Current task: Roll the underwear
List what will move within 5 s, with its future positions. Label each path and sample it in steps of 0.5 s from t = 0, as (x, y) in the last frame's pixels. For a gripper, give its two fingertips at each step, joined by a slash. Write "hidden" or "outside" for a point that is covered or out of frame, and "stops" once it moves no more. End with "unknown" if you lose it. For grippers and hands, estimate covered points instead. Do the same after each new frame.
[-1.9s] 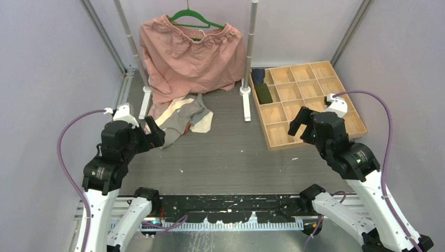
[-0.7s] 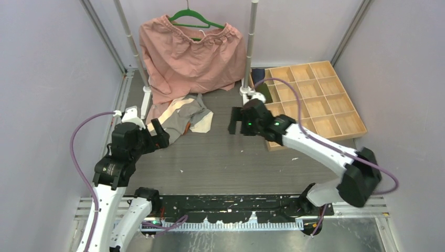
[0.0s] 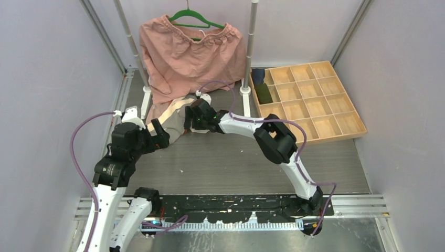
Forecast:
grey underwear with cream waistband: (178, 120) (177, 120) (201, 148) (210, 156) (210, 156) (210, 156) (208, 149) (181, 132) (169, 117) (155, 122) (149, 126)
grey underwear with cream waistband: (197, 116) (196, 117) (221, 140) (230, 146) (230, 146) (230, 146) (230, 146) (230, 146) (231, 147) (208, 143) (193, 141)
orange underwear with cream waistband: (183, 117) (183, 117) (206, 131) (211, 141) (211, 141) (211, 141) (211, 141) (211, 141) (211, 141) (193, 134) (181, 129)
robot's left gripper: (148, 140)/(169, 134) (147, 140)/(169, 134) (148, 140)/(169, 134) (174, 159)/(191, 153) (179, 168)/(193, 161) (186, 165)/(191, 162) (189, 146)/(190, 146) (173, 110)/(174, 110) (153, 88)/(153, 88) (142, 93)/(143, 93) (131, 98)/(132, 98)
robot's right gripper: (184, 126)/(200, 126) (190, 126)/(190, 126) (218, 147)/(219, 147) (235, 153)/(249, 152) (238, 152)/(252, 151) (239, 152)/(253, 151) (240, 150)/(254, 148) (241, 148)/(256, 146) (238, 153)/(251, 152) (206, 141)/(216, 141) (182, 131)/(196, 128)

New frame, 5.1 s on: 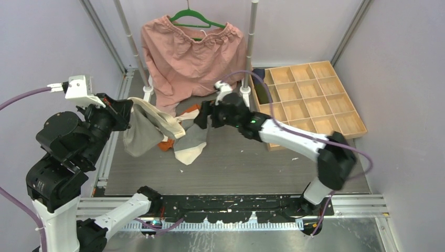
grey underwear with cream waistband: (149, 127) (155, 129) (157, 129) (155, 129) (165, 129) (209, 135) (238, 134) (234, 153) (229, 161) stops
grey underwear with cream waistband: (190, 141) (190, 141) (190, 141) (190, 141) (190, 141) (190, 141) (190, 141) (190, 141) (190, 141) (187, 139) (178, 137)
robot's left gripper: (132, 98)/(133, 98) (141, 101)/(142, 101) (143, 100)/(144, 100) (143, 100)/(143, 100) (145, 101)/(146, 101) (183, 118)/(184, 118) (215, 110)/(215, 110) (207, 136)/(208, 136) (188, 128)/(197, 126) (187, 145)/(187, 145) (171, 141)/(171, 140)
robot's right gripper: (194, 122)/(209, 118) (196, 132)/(206, 121) (182, 147)/(191, 131) (180, 140)/(190, 125) (184, 134)/(184, 134) (235, 132)/(236, 132) (274, 135)/(274, 135) (240, 173)/(241, 172) (225, 185)/(232, 178) (236, 162)/(240, 160) (240, 159)/(244, 157)

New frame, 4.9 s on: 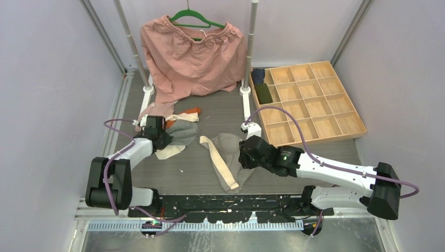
robot's left gripper: (170, 141)/(170, 141) (188, 141)/(189, 140) (196, 146)/(196, 146) (196, 146)/(197, 146) (195, 148)/(195, 148) (181, 148)/(182, 148) (179, 154)/(180, 154) (192, 157)/(193, 157) (195, 159)/(195, 159) (197, 158)/(197, 158) (209, 159)/(209, 159)
robot's right gripper: (240, 159)/(244, 158) (237, 171)/(238, 170) (235, 179)/(236, 179) (236, 184)/(237, 183) (228, 188)/(229, 188) (203, 185)/(205, 184) (213, 153)/(220, 150) (219, 152)/(221, 151) (214, 140)/(214, 140) (235, 131)/(236, 131) (247, 128)/(249, 129)

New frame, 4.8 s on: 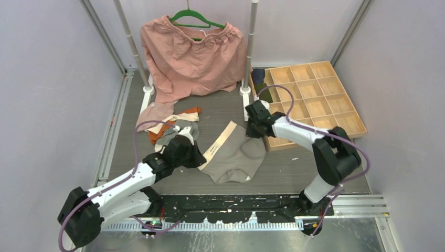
grey underwear with cream waistband: (234, 155) (234, 155) (229, 150) (228, 149) (228, 149) (226, 151) (225, 151) (227, 153) (229, 158) stops
robot's left gripper: (205, 160)/(206, 160) (205, 160)/(205, 160) (199, 148)/(199, 148) (200, 137)/(202, 137) (204, 163)/(205, 163) (196, 165)/(197, 165) (193, 166)/(194, 166) (193, 165)/(193, 165) (195, 159)/(196, 159) (206, 158)/(207, 159) (208, 169)/(208, 169)
robot's right gripper: (247, 135)/(249, 135) (247, 134)/(249, 134) (250, 149)/(251, 149) (248, 155)/(250, 155) (247, 154)/(249, 154) (249, 149)/(253, 149) (237, 135)/(239, 135) (248, 136)/(250, 136) (258, 140)/(261, 140) (248, 139)/(251, 139) (245, 138)/(247, 138)

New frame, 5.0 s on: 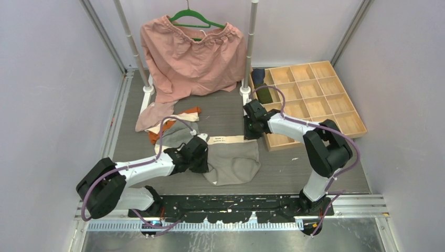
robot's left gripper: (207, 169)/(208, 169) (204, 169)/(204, 169) (196, 168)/(197, 168) (195, 156)/(196, 156) (196, 155)/(198, 155) (228, 165)/(233, 168) (251, 172)/(260, 178) (252, 172)/(256, 175) (254, 175)/(254, 175) (261, 175)/(261, 175) (249, 172)/(249, 172)
robot's right gripper: (245, 138)/(248, 138) (253, 139)/(256, 139) (251, 138)/(261, 138) (252, 146)/(263, 147) (254, 145)/(261, 145) (253, 145)/(254, 145) (251, 146)/(252, 146) (251, 146)/(251, 147) (254, 146)/(255, 146) (264, 145)/(264, 145) (253, 141)/(253, 141)

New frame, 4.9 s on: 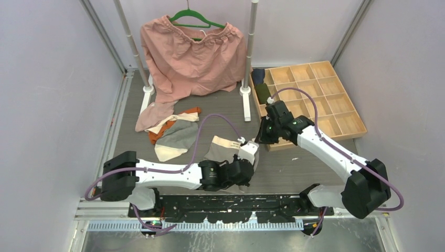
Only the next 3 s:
grey underwear with cream waistband: (232, 164) (227, 164) (224, 164) stops
robot's left gripper: (252, 173)/(253, 173) (240, 169)/(240, 169) (223, 168)/(224, 168) (210, 166)/(210, 166) (207, 168)/(208, 168) (200, 167)/(207, 168) (206, 153)/(214, 155)
robot's right gripper: (256, 142)/(256, 142) (242, 140)/(243, 140) (230, 139)/(230, 139) (227, 139)/(228, 139) (221, 136)/(226, 136) (219, 131)/(226, 132) (232, 141)/(237, 142)

